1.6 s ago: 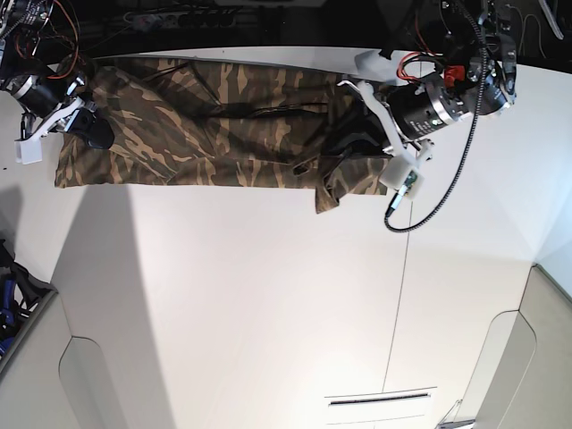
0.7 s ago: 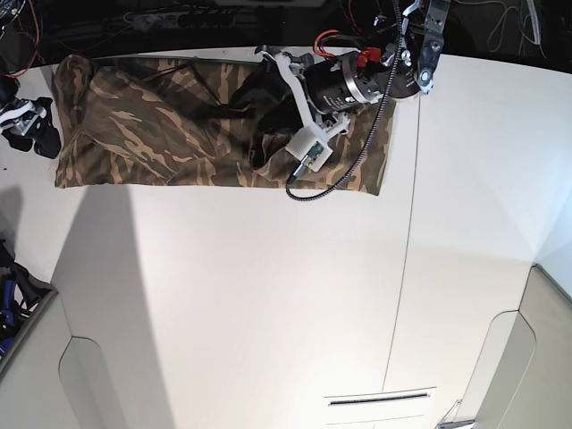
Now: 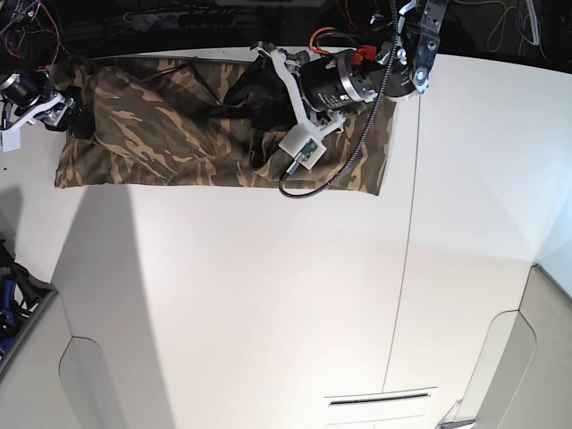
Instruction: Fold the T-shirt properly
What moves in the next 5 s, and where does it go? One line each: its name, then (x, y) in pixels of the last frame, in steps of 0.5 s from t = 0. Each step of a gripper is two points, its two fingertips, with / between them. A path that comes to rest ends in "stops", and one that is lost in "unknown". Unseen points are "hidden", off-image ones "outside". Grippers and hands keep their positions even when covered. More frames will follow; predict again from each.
camouflage T-shirt: (222, 124) (222, 124) (214, 127) (182, 142) (181, 153) (225, 148) (250, 139) (255, 138) stops
robot's left gripper: (248, 124)/(221, 98) (248, 124)/(221, 98) (246, 128)/(218, 100) (240, 132)/(214, 100) (323, 161)/(292, 139) (333, 124)/(305, 111) (332, 125)/(304, 112) (361, 131)/(333, 120) (380, 130)/(353, 119) (380, 130)/(353, 119) (400, 141)/(372, 130)
robot's right gripper: (87, 134)/(65, 128) (93, 135)/(76, 130) (81, 138)/(80, 138) (42, 171)/(41, 171) (52, 211)/(51, 211) (172, 207)/(171, 208) (341, 109)/(316, 145) (349, 113)/(324, 152) (170, 243)/(169, 243) (171, 206)/(171, 206) (275, 150)/(275, 150)

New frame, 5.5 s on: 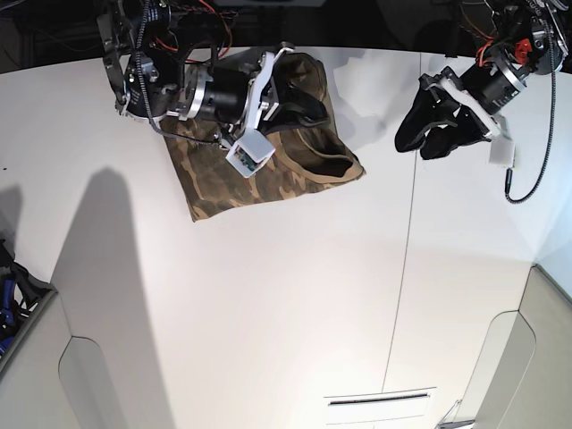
camouflage T-shirt: (256, 136) (256, 136) (256, 136) (256, 135) (262, 133) (277, 148) (295, 146) (306, 142) (306, 142) (305, 143) (306, 147)
robot's left gripper: (424, 155)/(397, 142) (310, 109)/(304, 103) (272, 84)/(266, 77) (277, 85)/(271, 79) (288, 83)/(281, 78) (355, 153)/(348, 149) (357, 183)/(350, 180) (359, 217)/(351, 214) (318, 191)/(311, 185) (309, 213)/(303, 208) (323, 245)/(316, 241)
robot's right gripper: (320, 119)/(320, 120) (220, 244)/(220, 244) (204, 237)/(204, 237) (209, 253)/(209, 253) (237, 227)/(237, 227) (235, 209)/(235, 209) (250, 159)/(250, 159) (250, 156)/(250, 156) (248, 162)/(248, 163) stops

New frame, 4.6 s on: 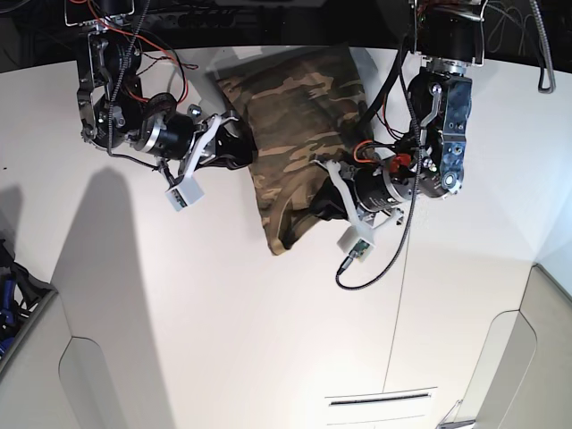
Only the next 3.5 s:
camouflage T-shirt: (305, 143) (307, 148) (312, 150) (323, 147) (333, 143) stops
robot's left gripper: (312, 214)/(305, 209) (319, 244)/(312, 239) (342, 208)/(335, 203) (360, 189)/(353, 185) (379, 212)/(371, 207) (431, 118)/(423, 114) outside outside
robot's right gripper: (247, 162)/(247, 162) (246, 162)/(246, 162) (245, 144)/(245, 145) (287, 116)/(287, 116) (279, 112)/(279, 112) (223, 67)/(223, 67) outside outside

